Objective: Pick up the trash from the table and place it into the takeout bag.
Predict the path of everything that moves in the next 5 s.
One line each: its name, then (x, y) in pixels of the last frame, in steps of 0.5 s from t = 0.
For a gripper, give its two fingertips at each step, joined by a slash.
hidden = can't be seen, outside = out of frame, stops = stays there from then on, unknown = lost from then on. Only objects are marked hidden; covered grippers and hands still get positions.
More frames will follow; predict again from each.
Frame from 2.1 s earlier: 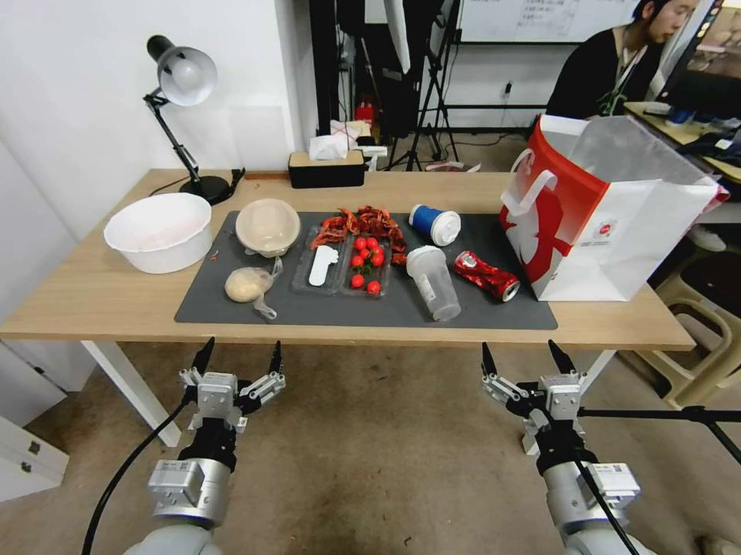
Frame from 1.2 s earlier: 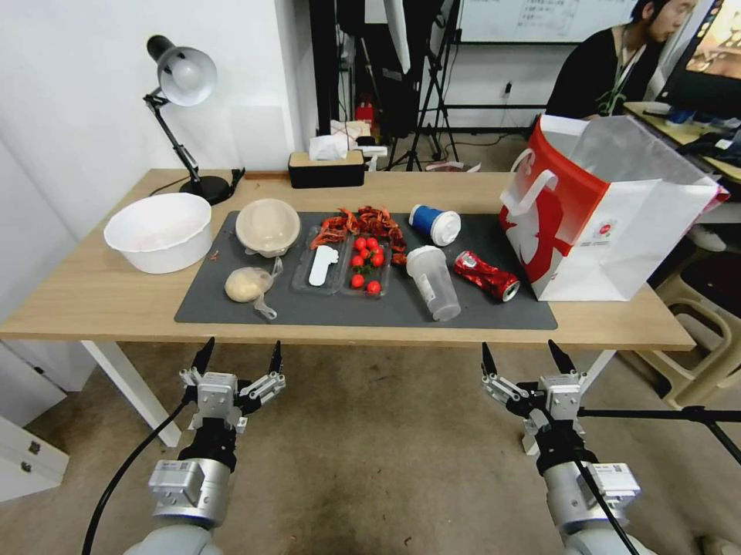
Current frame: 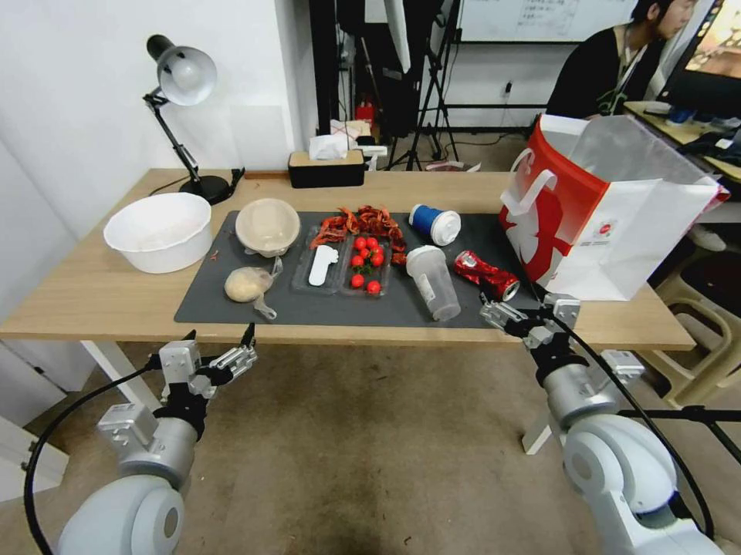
clear plastic cup with lid: (433, 282) (433, 282) (432, 282) (431, 282) (485, 173) (648, 102) hidden hidden hidden hidden hidden
robot's left gripper: (197, 332)/(253, 325) (194, 333)/(250, 326) (189, 334)/(246, 326) (189, 334)/(245, 326) (189, 334)/(246, 326) (188, 335)/(246, 328) (182, 335)/(242, 327) (184, 335)/(243, 328) (183, 335)/(242, 328) (184, 334)/(243, 328) (188, 330)/(246, 326)
robot's right gripper: (534, 281)/(482, 278) (479, 287)/(434, 286) (458, 294)/(419, 293) (448, 294)/(426, 293) (466, 241)/(442, 240) (665, 116)/(635, 105) (667, 156)/(626, 135) (648, 120)/(602, 94) (590, 157)/(539, 150) (559, 222)/(499, 229) (540, 323)/(478, 327)

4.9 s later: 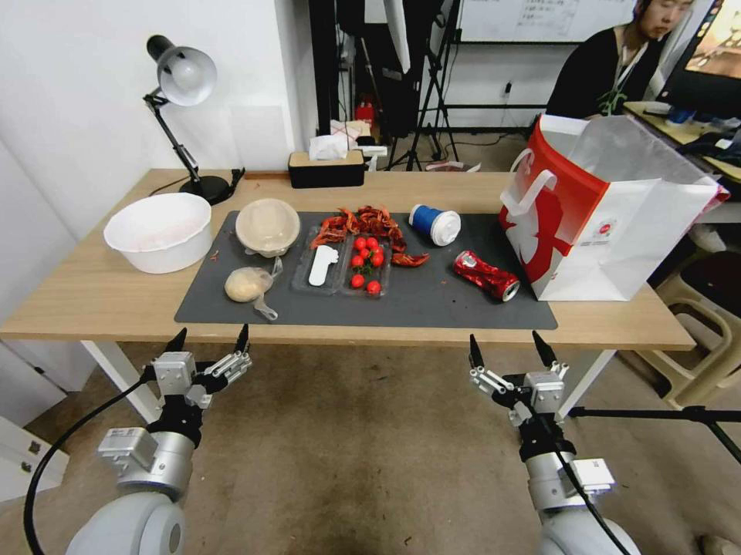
crushed red soda can: (486, 275) (486, 275) (486, 275) (486, 275) (486, 275) (486, 275) (484, 255) (536, 200) (670, 101) hidden hidden
robot's right gripper: (547, 313)/(484, 317) (542, 323)/(483, 324) (537, 299)/(487, 300) (531, 282)/(486, 287) (534, 273)/(489, 279) (519, 273)/(485, 276) (508, 279)/(486, 281) (547, 168)/(522, 170) (706, 109)/(672, 99) (712, 142)/(659, 124) (664, 112)/(613, 96)

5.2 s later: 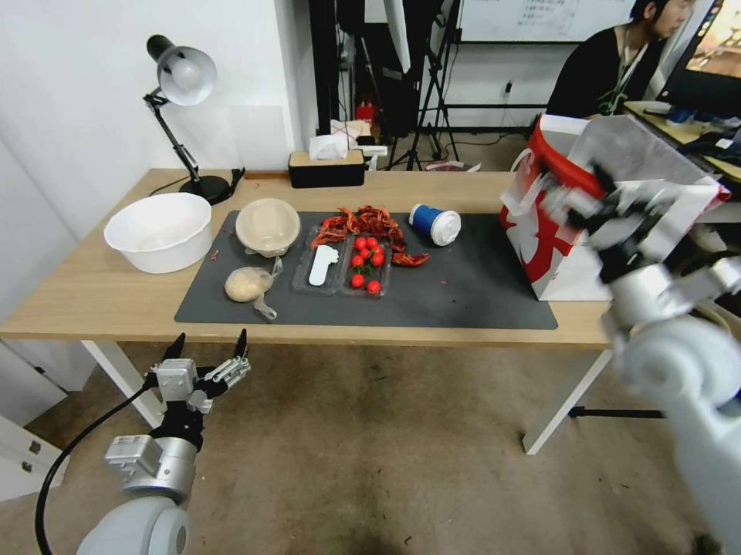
blue paper cup with white lid: (435, 224) (435, 224) (435, 224) (435, 224) (435, 224) (435, 224) (435, 224) (435, 224) (435, 223) (432, 222) (432, 207)
robot's right gripper: (588, 164)/(538, 164) (541, 283)/(484, 289) (536, 331)/(479, 334) (534, 326)/(477, 328) (531, 281)/(479, 278) (512, 229)/(469, 226) (487, 225)/(447, 223) (475, 218)/(437, 215) (470, 217)/(432, 215) (459, 219)/(432, 218) (453, 219)/(431, 218)

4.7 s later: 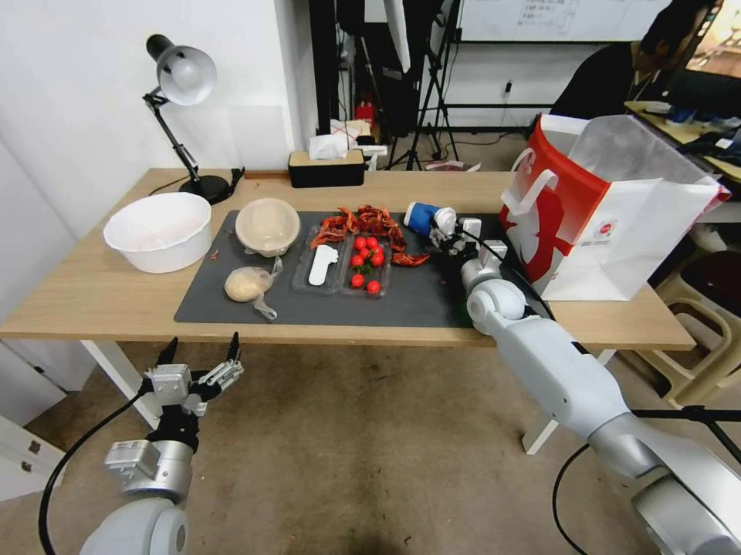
blue paper cup with white lid: (431, 221) (432, 198) (482, 127) (594, 98) (642, 127) hidden hidden hidden hidden hidden hidden
robot's right gripper: (457, 218)/(434, 217) (453, 208)/(431, 208) (500, 128)/(473, 126) (673, 74)/(632, 75) (712, 112)/(658, 112) (717, 114)/(640, 110) (636, 92)/(582, 87) (540, 216)/(481, 232) (542, 305)/(483, 311) (535, 334)/(478, 338) (535, 336)/(479, 338)

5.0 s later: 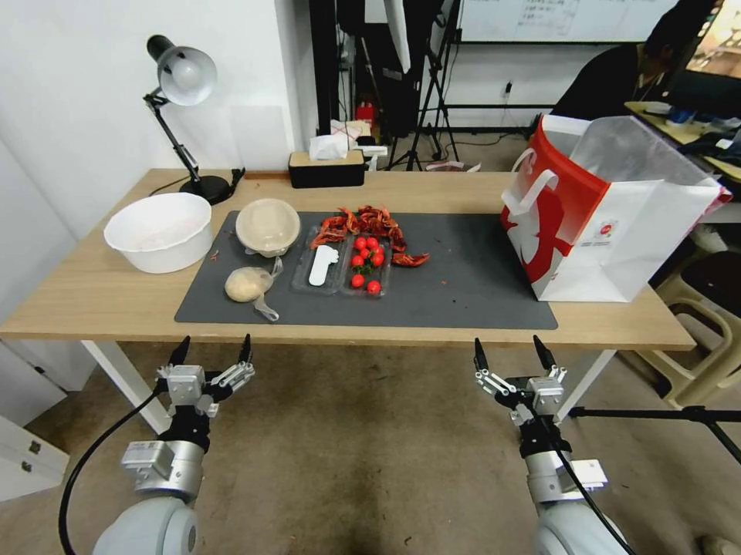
bun in a clear plastic bag: (251, 286) (251, 286) (251, 286) (251, 285) (254, 281) (261, 269) (296, 235) (373, 169) (453, 143) (535, 127) (584, 117)
robot's left gripper: (191, 337)/(249, 335) (214, 300)/(266, 300) (228, 271)/(274, 276) (227, 273)/(271, 278) (235, 276)/(265, 279) (246, 281)/(253, 282) (277, 236)/(279, 237) (358, 162)/(361, 163) (417, 139)/(419, 141) (461, 126)/(463, 127) (530, 114)/(533, 115)

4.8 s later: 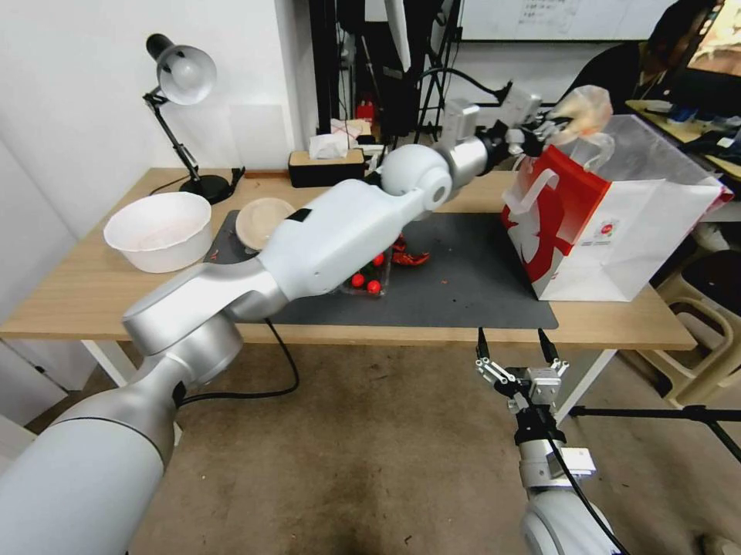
robot's left gripper: (502, 119)/(505, 120) (590, 114)/(593, 115) (601, 130)/(612, 136) (583, 122)/(625, 143) (534, 113)/(584, 136) (385, 144)/(426, 158) (321, 173)/(362, 185) (265, 201)/(310, 212) (232, 245)/(281, 255) (202, 287)/(253, 291) (182, 321)/(235, 323)
robot's right gripper: (540, 330)/(482, 329) (540, 329)/(482, 328) (535, 327)/(478, 326) (534, 326)/(477, 326) (534, 326)/(477, 325) (532, 327)/(475, 327) (527, 328)/(470, 328) stops

